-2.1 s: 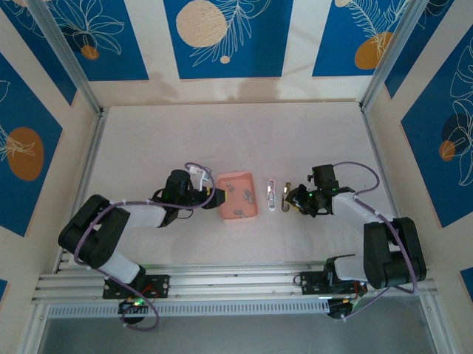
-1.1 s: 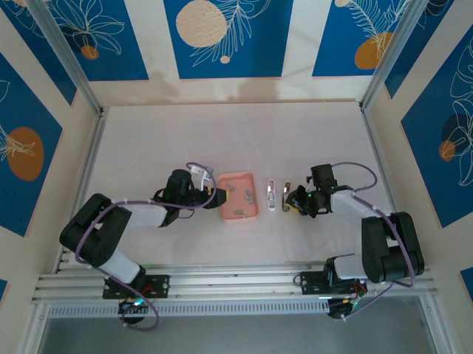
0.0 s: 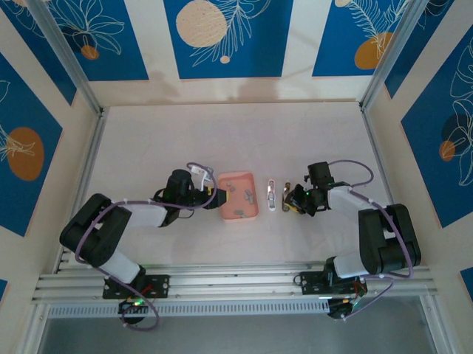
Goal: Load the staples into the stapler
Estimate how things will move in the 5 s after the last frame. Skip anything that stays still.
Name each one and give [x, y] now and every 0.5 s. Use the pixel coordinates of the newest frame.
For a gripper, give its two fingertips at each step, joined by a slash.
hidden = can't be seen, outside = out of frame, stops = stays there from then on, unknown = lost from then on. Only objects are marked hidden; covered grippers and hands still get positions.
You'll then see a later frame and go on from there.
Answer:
robot's left gripper: [220, 192]/[229, 194] [220, 192]/[229, 194] [226, 180]/[236, 183] [247, 176]/[257, 183] [266, 173]/[274, 181] [280, 169]/[287, 177] [292, 178]/[299, 187] [293, 181]/[300, 189] [296, 187]/[300, 197] [292, 199]/[295, 209] [279, 190]/[284, 201]
robot's right gripper: [287, 203]/[290, 205] [287, 202]/[291, 205] [290, 190]/[296, 194] [286, 187]/[293, 191] [290, 186]/[298, 191] [299, 188]/[307, 194] [304, 191]/[310, 198] [303, 191]/[310, 199] [304, 191]/[310, 199] [303, 191]/[310, 199] [298, 192]/[305, 200]

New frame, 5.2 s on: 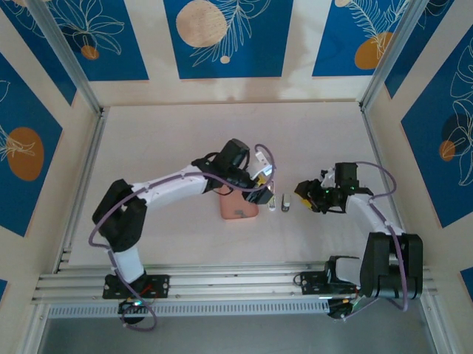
robot's left gripper: [267, 187]/[274, 197] [251, 189]/[261, 198] [251, 188]/[260, 198] [250, 187]/[260, 197] [249, 187]/[258, 196] [248, 187]/[258, 196] [248, 187]/[258, 196] [264, 172]/[273, 181] [274, 176]/[282, 182] [275, 183]/[281, 189] [274, 189]/[280, 196]
robot's right gripper: [294, 192]/[301, 199] [286, 200]/[292, 205] [287, 203]/[291, 206] [287, 204]/[290, 207] [288, 205]/[291, 207] [287, 204]/[291, 206] [285, 192]/[291, 195] [291, 192]/[299, 197] [294, 198]/[303, 203] stops

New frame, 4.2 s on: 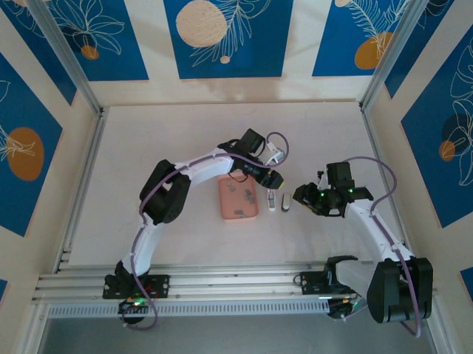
robot's left gripper: [274, 179]/[282, 185] [273, 186]/[280, 193] [275, 193]/[280, 200] [267, 198]/[273, 205] [246, 186]/[254, 192] [244, 182]/[252, 188] [236, 175]/[245, 182] [186, 161]/[208, 169] [134, 182]/[163, 183] [136, 178]/[163, 179] [134, 167]/[160, 166]
robot's right gripper: [295, 197]/[304, 203] [295, 197]/[303, 203] [293, 196]/[302, 202] [286, 198]/[295, 204] [271, 196]/[277, 199] [270, 203]/[273, 205] [276, 181]/[284, 184] [297, 159]/[323, 164] [322, 163]/[348, 170] [305, 166]/[329, 169] [298, 164]/[321, 163]

